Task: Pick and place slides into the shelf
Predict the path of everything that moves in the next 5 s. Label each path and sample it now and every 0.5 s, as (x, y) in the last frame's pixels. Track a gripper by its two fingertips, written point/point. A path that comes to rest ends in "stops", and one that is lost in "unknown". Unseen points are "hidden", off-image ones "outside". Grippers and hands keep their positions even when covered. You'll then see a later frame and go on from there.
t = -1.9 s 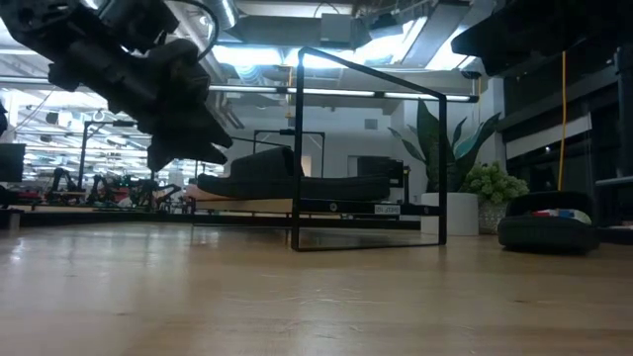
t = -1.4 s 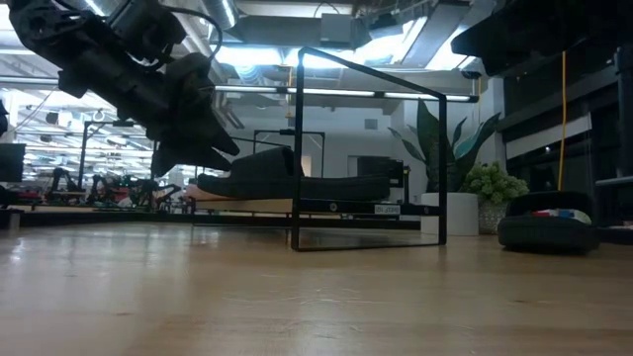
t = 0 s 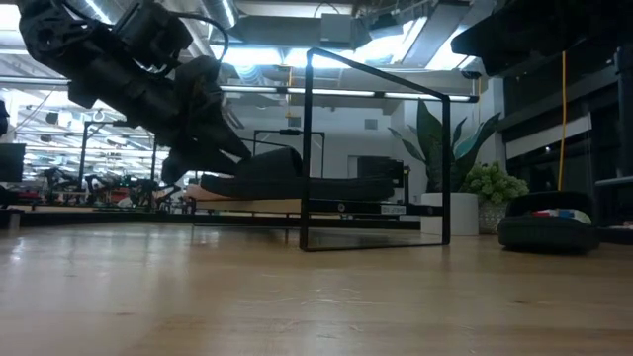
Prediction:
black slide sandal: (294, 181) (294, 181) (294, 179) (294, 174) (295, 168) (296, 165) (299, 163) (301, 162) (300, 165) (301, 168) (308, 159)
robot's left gripper: (243, 172)/(249, 159) (246, 169)/(252, 154) (246, 169)/(251, 156) (249, 161)/(250, 161) (257, 144)/(257, 144) (256, 115)/(256, 115) (261, 114)/(261, 113) (284, 122)/(284, 122) (286, 134)/(286, 134) (286, 144)/(286, 144) (289, 126)/(289, 126)
robot's right gripper: (452, 56)/(450, 57) (453, 58)/(451, 59) (453, 58)/(451, 59) (453, 58)/(451, 59) (453, 59)/(451, 60) (456, 67)/(454, 69) (456, 67)/(454, 69) (457, 71)/(455, 72) stops

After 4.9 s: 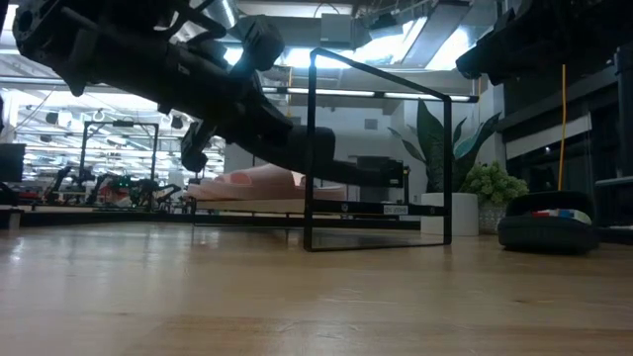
black slide sandal: (309, 157) (305, 168) (300, 180) stops
robot's left gripper: (289, 126)/(289, 126) (288, 144)/(288, 144) (285, 157)/(285, 157) (279, 156)/(279, 156) (279, 158)/(281, 156) (270, 159)/(280, 150) (271, 157)/(280, 150) (273, 151)/(282, 144) (287, 139)/(296, 132) (311, 111)/(311, 111) (324, 74)/(324, 74)
robot's right gripper: (458, 75)/(456, 76) (457, 70)/(455, 72) (457, 68)/(455, 70) (457, 68)/(455, 70) (457, 68)/(455, 70) (461, 64)/(459, 66) stops

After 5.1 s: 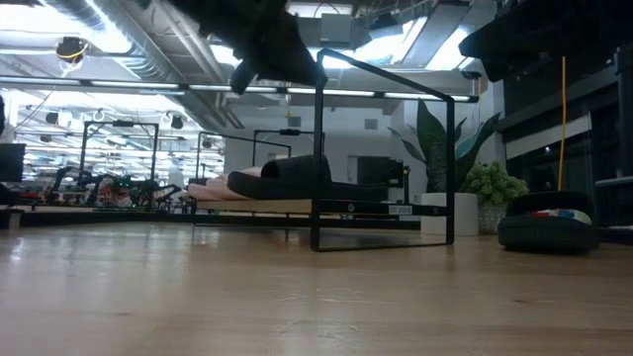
robot's left gripper: (324, 82)/(324, 82) (328, 76)/(328, 76) (317, 46)/(317, 46) (318, 54)/(318, 54) (302, 48)/(302, 48) (296, 58)/(296, 58) stops
robot's right gripper: (462, 59)/(460, 61) (462, 57)/(459, 59) (456, 38)/(454, 41) (491, 45)/(490, 45) (560, 81)/(560, 82) (562, 81)/(562, 82) (580, 153)/(580, 154) (592, 189)/(594, 189) (593, 204)/(598, 203) (579, 203)/(588, 201) (579, 218)/(588, 212)

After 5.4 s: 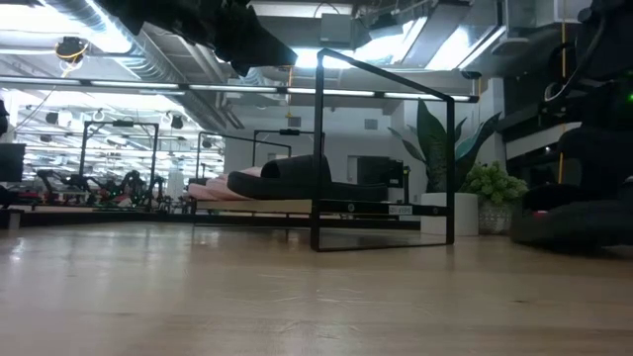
black slide sandal: (572, 219) (564, 155) (539, 73) (495, 28) (470, 22) (445, 15) (412, 4) (386, 6) (368, 13) stops
robot's left gripper: (296, 61)/(296, 61) (296, 61)/(296, 61) (296, 60)/(296, 60) (301, 42)/(301, 42) (302, 34)/(302, 31) (307, 10)/outside outside outside outside (307, 6)/outside (309, 4)/outside
robot's right gripper: (583, 215)/(584, 214) (562, 171)/(563, 171) (515, 82)/(516, 81) (469, 31)/(470, 30) (450, 14)/(450, 14) (422, 9)/(421, 8) outside outside outside stops

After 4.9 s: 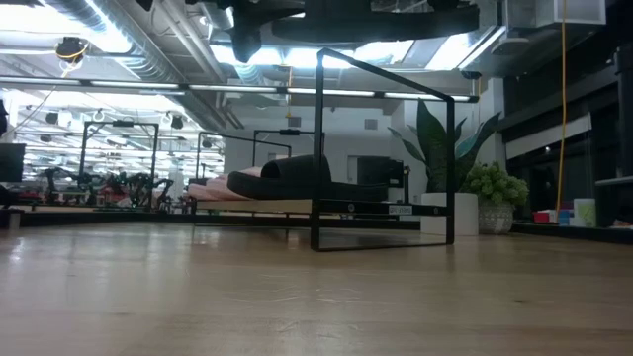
black slide sandal: (371, 14) (371, 13) (371, 13) (357, 15) (344, 18) (324, 29) (300, 46) (311, 79) (316, 98) (331, 114) (343, 132)
robot's left gripper: (308, 8)/outside (314, 3)/outside (316, 2)/outside outside outside outside (274, 10)/(274, 10) (288, 42)/(288, 42) (292, 62)/(292, 62) (316, 63)/(316, 63) (319, 90)/(319, 90)
robot's right gripper: (351, 3)/(351, 2) outside outside outside outside outside (446, 36)/(446, 36) (434, 64)/(434, 64) (433, 70)/(433, 70) (441, 68)/(441, 68) (455, 56)/(455, 56)

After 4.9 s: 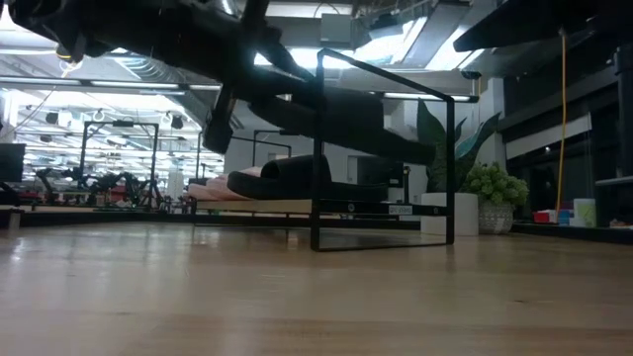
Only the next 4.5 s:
black slide sandal: (342, 127) (344, 139) (340, 154) (340, 155) (338, 157) (334, 164) (345, 174) (348, 178) stops
robot's left gripper: (319, 85)/(319, 85) (320, 100)/(320, 100) (316, 111)/(316, 111) (314, 113)/(314, 113) (320, 111)/(320, 111) (315, 120)/(315, 120) (323, 149)/(323, 149) (325, 147)/(328, 142) (323, 155)/(332, 137) (324, 155)/(333, 136)

